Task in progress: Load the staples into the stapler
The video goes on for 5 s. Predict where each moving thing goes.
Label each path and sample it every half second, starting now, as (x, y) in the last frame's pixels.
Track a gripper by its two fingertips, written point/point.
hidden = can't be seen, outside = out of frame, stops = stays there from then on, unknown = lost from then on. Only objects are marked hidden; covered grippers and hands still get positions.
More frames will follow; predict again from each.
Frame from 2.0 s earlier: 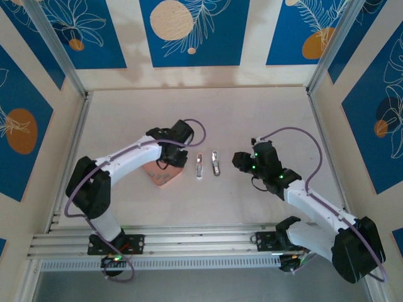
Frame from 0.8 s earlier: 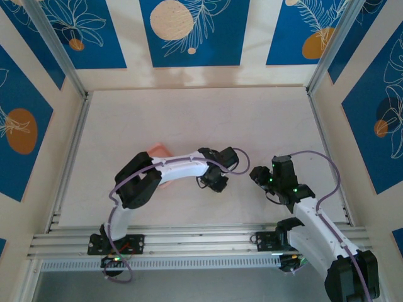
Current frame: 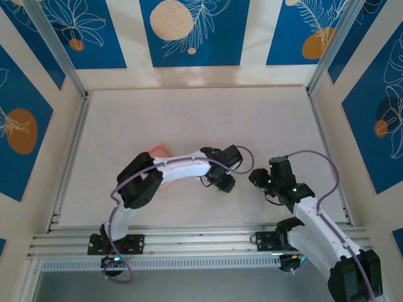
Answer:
robot's left gripper: (220, 183)/(228, 188) (196, 163)/(208, 167) (174, 159)/(187, 161) (171, 159)/(184, 161) (171, 159)/(184, 161) (170, 159)/(183, 161) (170, 159)/(183, 161) (170, 159)/(183, 161) (170, 158)/(183, 161) (167, 157)/(180, 158) (166, 158)/(179, 158)
robot's right gripper: (252, 176)/(257, 180) (235, 174)/(243, 177) (224, 181)/(232, 184) (219, 186)/(226, 188) (218, 185)/(225, 187) (220, 187)/(224, 188) (219, 186)/(224, 187) (220, 187)/(224, 187) (221, 186)/(224, 187) (221, 174)/(224, 174) (218, 163)/(221, 163)

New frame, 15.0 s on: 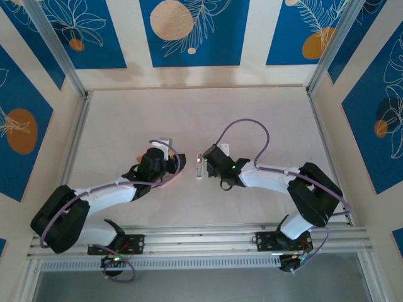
robot's left gripper: (171, 153)/(183, 154) (171, 153)/(183, 155) (172, 153)/(183, 155) (172, 154)/(183, 155) (172, 154)/(183, 155) (172, 154)/(183, 155) (172, 154)/(184, 155) (173, 154)/(184, 155) (180, 152)/(190, 156) (187, 150)/(197, 154) (189, 149)/(198, 154)
robot's right gripper: (214, 164)/(217, 164) (214, 165)/(217, 165) (214, 165)/(217, 165) (215, 165)/(218, 165) (216, 166)/(219, 166) (217, 167)/(219, 167) (216, 167)/(219, 167) (215, 163)/(221, 163) (224, 163)/(229, 164) (220, 166)/(224, 167) (218, 166)/(222, 167)

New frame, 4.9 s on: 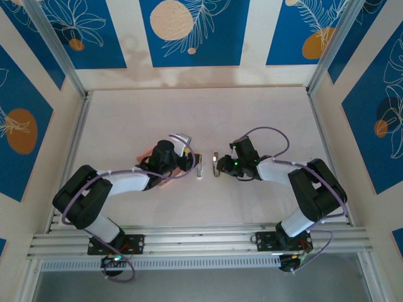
robot's left gripper: (189, 149)/(198, 154) (189, 149)/(198, 154) (189, 149)/(198, 154) (189, 149)/(199, 154) (200, 140)/(209, 145) (217, 142)/(224, 148) (222, 150)/(228, 156) (223, 152)/(229, 158) (224, 165)/(229, 171) (215, 160)/(221, 165) (204, 153)/(211, 158)
robot's right gripper: (218, 166)/(222, 168) (218, 166)/(221, 168) (217, 167)/(220, 168) (217, 168)/(220, 168) (220, 163)/(224, 164) (228, 166)/(232, 167) (231, 167)/(235, 168) (231, 167)/(235, 169) (232, 168)/(236, 170) (225, 166)/(230, 168) (217, 165)/(222, 167)

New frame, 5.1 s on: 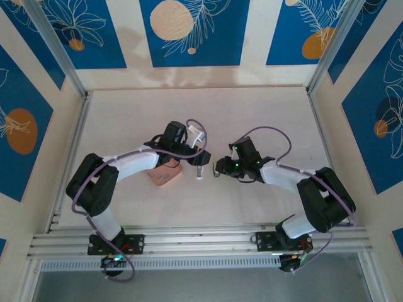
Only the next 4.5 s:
robot's left gripper: (204, 153)/(211, 157) (204, 153)/(211, 157) (201, 152)/(209, 156) (201, 147)/(208, 152) (203, 151)/(210, 156) (204, 155)/(209, 159) (201, 162)/(206, 167) (198, 164)/(204, 169) (184, 158)/(192, 163) (173, 156)/(182, 159)
robot's right gripper: (217, 168)/(222, 169) (218, 169)/(221, 170) (218, 169)/(221, 170) (218, 163)/(225, 165) (221, 165)/(228, 167) (221, 165)/(228, 167) (219, 166)/(225, 167) (211, 163)/(217, 164) (201, 164)/(207, 164) (200, 170)/(205, 171)

